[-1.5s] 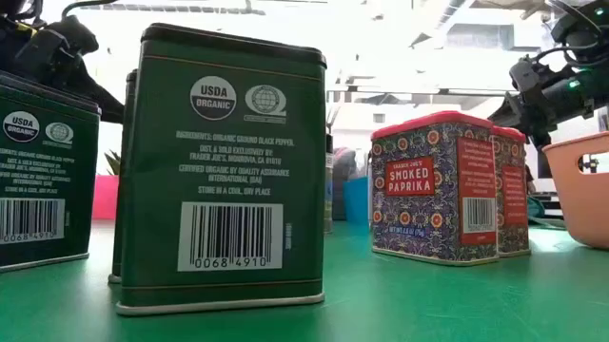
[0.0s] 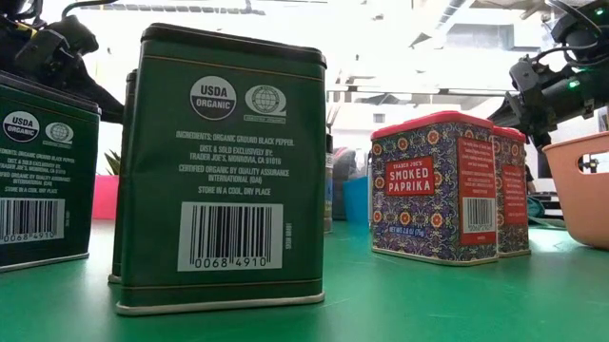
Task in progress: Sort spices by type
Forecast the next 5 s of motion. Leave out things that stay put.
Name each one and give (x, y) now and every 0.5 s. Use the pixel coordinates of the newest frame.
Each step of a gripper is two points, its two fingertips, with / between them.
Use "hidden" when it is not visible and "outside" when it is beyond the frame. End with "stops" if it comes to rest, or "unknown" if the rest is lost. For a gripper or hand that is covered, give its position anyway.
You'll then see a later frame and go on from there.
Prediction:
robot's left gripper: (133, 113)/(130, 104) (136, 107)/(134, 96) (157, 40)/(156, 5) (156, 38)/(156, 2) (156, 39)/(156, 4) (163, 24)/outside (185, 60)/(190, 26) (272, 110)/(287, 97) (298, 139)/(315, 124) (283, 158)/(297, 150) (275, 165)/(282, 159)
robot's right gripper: (468, 133)/(471, 138) (468, 133)/(471, 138) (465, 125)/(468, 130) (465, 19)/(462, 29) (421, 35)/(421, 42) (380, 68)/(381, 77) (385, 90)/(394, 109) (392, 78)/(398, 95) (406, 54)/(410, 73) stops

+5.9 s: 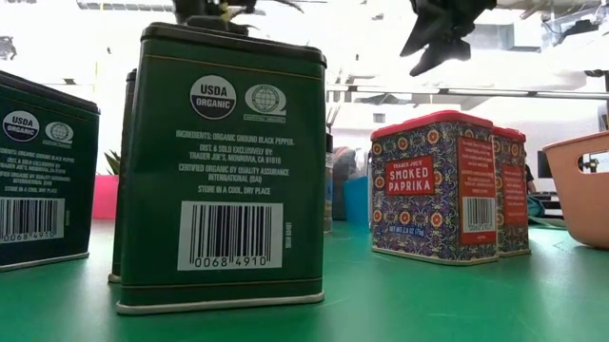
robot's left gripper: (204, 100)/(208, 94) (143, 135)/(151, 134) (136, 160)/(148, 162) (135, 162)/(155, 164) (148, 138)/(169, 139) (218, 85)/(221, 66) (180, 55)/(170, 2) (92, 57)/outside outside outside/(83, 50) outside/(43, 122)
robot's right gripper: (398, 57)/(408, 75) (377, 65)/(389, 84) (366, 71)/(375, 87) (368, 66)/(373, 83) (371, 66)/(376, 83) (369, 70)/(380, 88) (372, 79)/(383, 94) (370, 69)/(378, 80) (370, 66)/(375, 74) stops

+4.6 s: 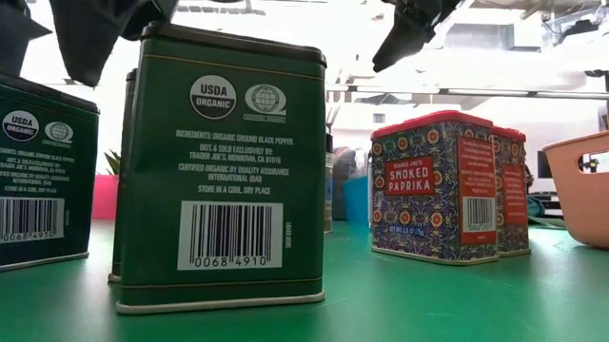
green black pepper tin: (44, 171) (42, 171) (36, 172) (70, 99) hidden hidden (354, 128) (384, 164) hidden hidden hidden
robot's left gripper: outside/(78, 64) outside/(48, 121) (7, 131)/(30, 122) (83, 82)/(88, 73) (204, 97)/(204, 89) (305, 105)/(305, 98) (358, 120)/(361, 113) (391, 141)/(396, 136) (381, 161)/(386, 158) (376, 163)/(382, 159) (382, 112)/(392, 104)
robot's right gripper: (372, 62)/(373, 71) (372, 62)/(373, 70) (372, 62)/(373, 70) (376, 59)/(374, 70) (393, 70)/(397, 83) (430, 70)/(442, 84) (462, 58)/(474, 72) (465, 57)/(475, 71) (456, 51)/(465, 67) stops

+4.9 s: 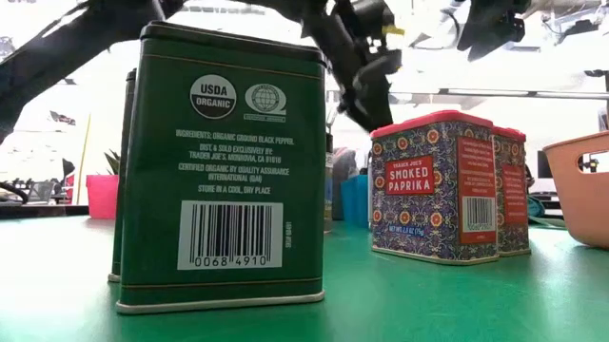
glass spice jar: hidden hidden hidden hidden hidden hidden hidden hidden (493, 141) (547, 93) hidden
robot's left gripper: (383, 125)/(392, 120) (379, 82)/(388, 68) (390, 58)/(394, 40) (379, 53)/(381, 34) (277, 50)/(284, 36) (224, 58)/(234, 48) (198, 78)/(204, 69) (188, 53)/(197, 39) (187, 52)/(195, 39) (186, 52)/(196, 40) (203, 41)/(215, 27)
robot's right gripper: (456, 51)/(464, 66) (474, 41)/(480, 59) (498, 56)/(497, 80) (523, 56)/(515, 83) (502, 81)/(488, 105) (476, 112)/(476, 135) (486, 150)/(488, 161) (480, 159)/(484, 168) (480, 147)/(484, 155) (516, 64)/(512, 80) outside

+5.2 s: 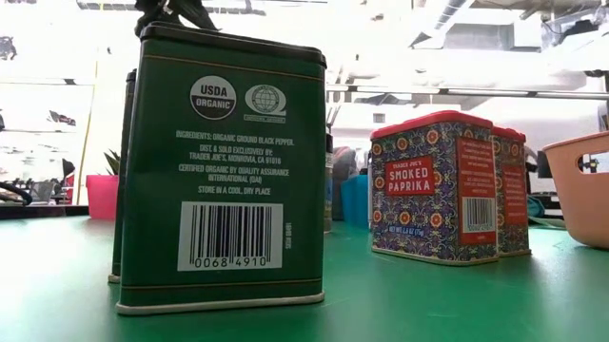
robot's left gripper: (207, 42)/(219, 27) (208, 40)/(219, 26) (209, 40)/(220, 24) (210, 39)/(219, 22) (202, 40)/(211, 23) (202, 40)/(211, 22) (202, 40)/(210, 22) (202, 41)/(210, 23) (202, 41)/(210, 23) (202, 39)/(209, 18) (198, 42)/(202, 19)

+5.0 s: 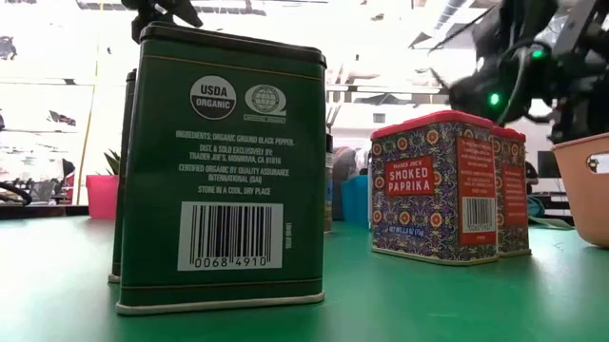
robot's left gripper: (198, 42)/(202, 19) (192, 46)/(195, 24) (191, 46)/(194, 25) (192, 45)/(195, 25) (186, 44)/(188, 21) (184, 45)/(184, 21) (180, 47)/(179, 23) (169, 52)/(166, 28) (172, 32)/(170, 9) stops

